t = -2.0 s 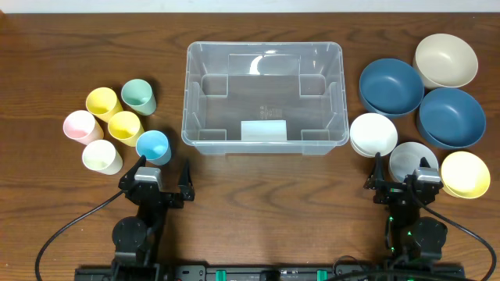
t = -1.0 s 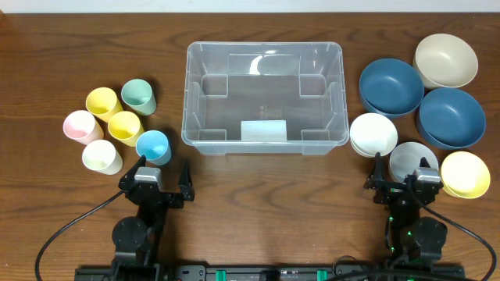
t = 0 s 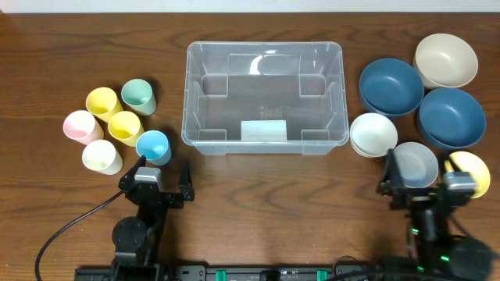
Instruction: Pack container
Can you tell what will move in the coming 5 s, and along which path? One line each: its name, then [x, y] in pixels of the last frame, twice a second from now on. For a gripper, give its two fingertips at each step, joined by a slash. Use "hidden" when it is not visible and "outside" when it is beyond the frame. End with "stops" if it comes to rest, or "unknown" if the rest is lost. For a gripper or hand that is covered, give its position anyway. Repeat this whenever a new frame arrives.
large blue bowl: [391, 87] [391, 87] [391, 87] [391, 87] [391, 87] [390, 88] [382, 90] [384, 82] [411, 55] [337, 84] [309, 71]
small white bowl: [373, 135] [373, 135] [373, 135] [373, 135] [373, 135] [373, 136] [370, 141] [368, 145] stops
robot's right gripper: [389, 149]/[438, 148] [399, 88]/[450, 95] [386, 98]/[427, 109] [402, 90]/[434, 112] [393, 106]/[412, 125] [390, 109]/[405, 125] [393, 114]/[398, 119] [398, 106]/[398, 106] [439, 76]/[439, 76] [369, 73]/[369, 73] [350, 79]/[350, 79]

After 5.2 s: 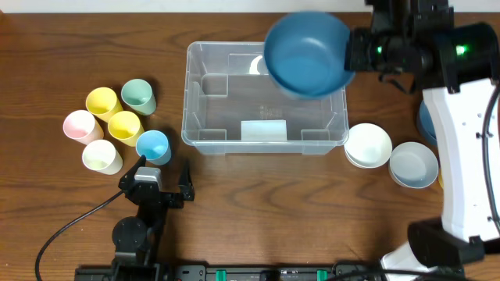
large blue bowl: [309, 55] [298, 65] [291, 78] [290, 83] [290, 89] [291, 95] stops
large cream bowl: hidden [445, 62] [445, 62] [445, 62] [445, 62] [445, 62] [445, 62] [445, 62] [451, 69] [453, 70] [433, 41]
large blue bowl: [451, 118] [451, 118] [451, 118] [451, 118] [451, 118] [451, 118] [451, 118] [451, 118] [450, 126] [450, 134] [449, 137]
small gray bowl: [413, 165] hidden [413, 165] [413, 165] [413, 165] [413, 165] [413, 165] [413, 165] [412, 169] [410, 174] [410, 175]
small yellow bowl: [464, 175] [464, 175] [464, 175] [464, 175] [464, 175] [464, 175] [464, 175] [464, 175] [466, 183] [468, 192] hidden
robot's right gripper: [350, 49]/[350, 49] [329, 67]/[329, 67] [323, 62]/[323, 62] [317, 80]/[319, 80] [313, 81]/[325, 81] [375, 31]/[397, 35] [425, 58]/[444, 64] [418, 58]/[437, 61] [411, 69]/[428, 70] [427, 75]/[427, 75] [417, 44]/[417, 44]

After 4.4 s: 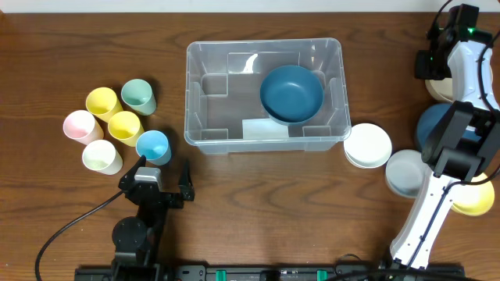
large cream bowl: [457, 76] [437, 47] [392, 33] [311, 67] [292, 87] [292, 94] stops
large blue bowl: [450, 133] [450, 137] [449, 139] [449, 139] [449, 139] [449, 139] [449, 139] [449, 139] [449, 142] [449, 150] [445, 124]
small gray bowl: [410, 173] [410, 175] [409, 176] [409, 176] [409, 176] [409, 176] [409, 176] [409, 176] [396, 185] [341, 222] [341, 222]
small yellow bowl: [468, 192] hidden hidden [469, 194] [469, 194] hidden hidden hidden [475, 211] [495, 279] hidden
robot's right gripper: [426, 75]/[426, 75] [420, 61]/[420, 61] [346, 21]/[346, 21] [275, 85]/[275, 85] [259, 101]/[284, 91] [277, 94]/[306, 85] [386, 89]/[424, 101] [410, 120]/[438, 139] [409, 133]/[422, 142] [423, 135]/[423, 135] [433, 118]/[433, 118]

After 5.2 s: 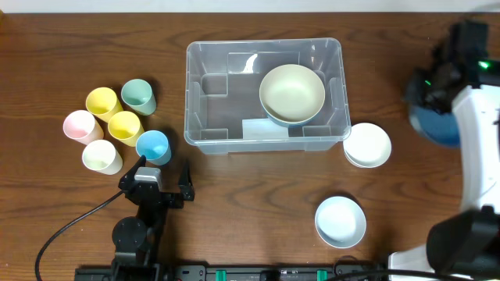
large blue bowl: [444, 113] [368, 87] [308, 71] [297, 81] [295, 86] [293, 91] stops
small yellow bowl: hidden hidden [498, 278] [498, 278] [498, 278] [498, 278] [498, 278] [493, 279] [473, 219] [468, 203] [468, 203]
robot's right gripper: [414, 96]/[414, 96] [308, 68]/[308, 68] [277, 89]/[277, 89] [267, 94]/[267, 94] [261, 97]/[273, 91] [277, 89]/[295, 83] [347, 75]/[367, 76] [380, 66]/[404, 70] [402, 60]/[425, 66] [393, 74]/[416, 80] [385, 87]/[408, 92]

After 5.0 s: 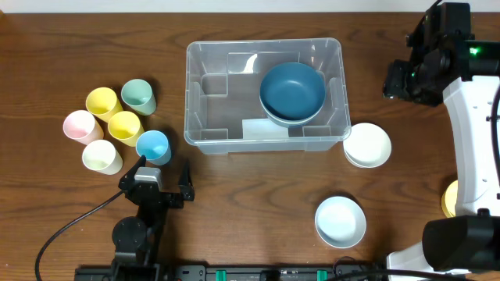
small white bowl: [368, 145] [368, 145] [368, 145] [367, 145] [366, 144] [378, 100] [366, 46] [232, 52] [228, 69] [225, 86] [227, 90]
robot's right gripper: [385, 87]/[408, 92] [401, 102]/[424, 110] [388, 134]/[407, 144] [382, 150]/[392, 155] [384, 156]/[384, 156] [406, 138]/[406, 138] [381, 37]/[381, 37] [258, 47]/[258, 47] [241, 69]/[241, 69] [236, 86]/[246, 85] [232, 83]/[251, 80]

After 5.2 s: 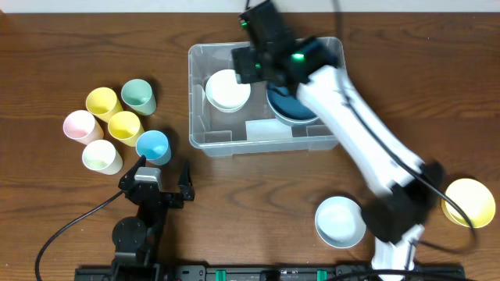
small gray bowl: [341, 222] [341, 222] [341, 222] [341, 222] [340, 222] [337, 222] [331, 218] [326, 204] [323, 200] [307, 177] [291, 130]
robot's right gripper: [236, 66]/[261, 62] [324, 109]/[360, 108] [345, 159]/[378, 161] [339, 201]/[365, 206] [347, 206]/[369, 214] [348, 213]/[363, 219] [350, 212]/[355, 214] [350, 212]/[350, 212] [351, 207]/[351, 207] [336, 179]/[336, 179] [304, 98]/[304, 98]

